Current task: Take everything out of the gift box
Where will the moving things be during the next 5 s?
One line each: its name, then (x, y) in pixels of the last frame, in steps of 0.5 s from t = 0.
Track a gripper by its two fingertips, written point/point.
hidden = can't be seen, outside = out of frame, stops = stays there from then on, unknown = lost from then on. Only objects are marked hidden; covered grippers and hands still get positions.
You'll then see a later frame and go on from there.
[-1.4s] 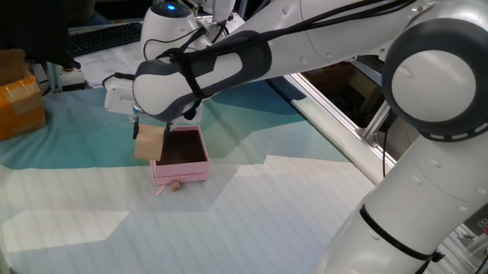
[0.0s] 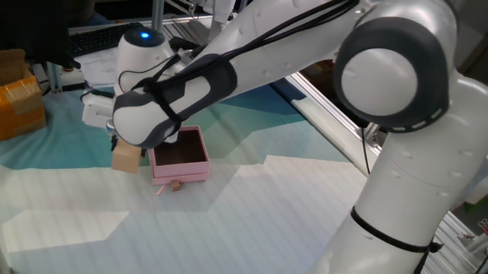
wooden cube: (127, 156) (127, 158) (127, 159) (127, 161) (123, 164) (120, 166) stops
gripper: (140, 154)/(117, 149) (140, 156)/(116, 152) (140, 158)/(117, 154) (140, 158)/(117, 155) (140, 158)/(117, 155) (145, 159)/(110, 153) (146, 150)/(111, 147) (158, 139)/(123, 138) (171, 132)/(137, 132) (179, 126)/(147, 128) (181, 122)/(151, 126)

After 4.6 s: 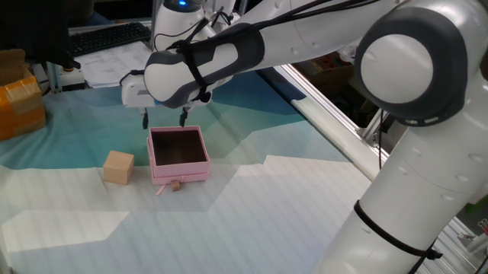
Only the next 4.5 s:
gripper: (178, 126)/(147, 128) (181, 122)/(151, 126) (184, 118)/(155, 123) (184, 118)/(155, 123) (184, 118)/(155, 123) (184, 118)/(155, 123) (166, 124)/(166, 124) (153, 130)/(153, 130) (154, 129)/(154, 129) (162, 123)/(162, 123)

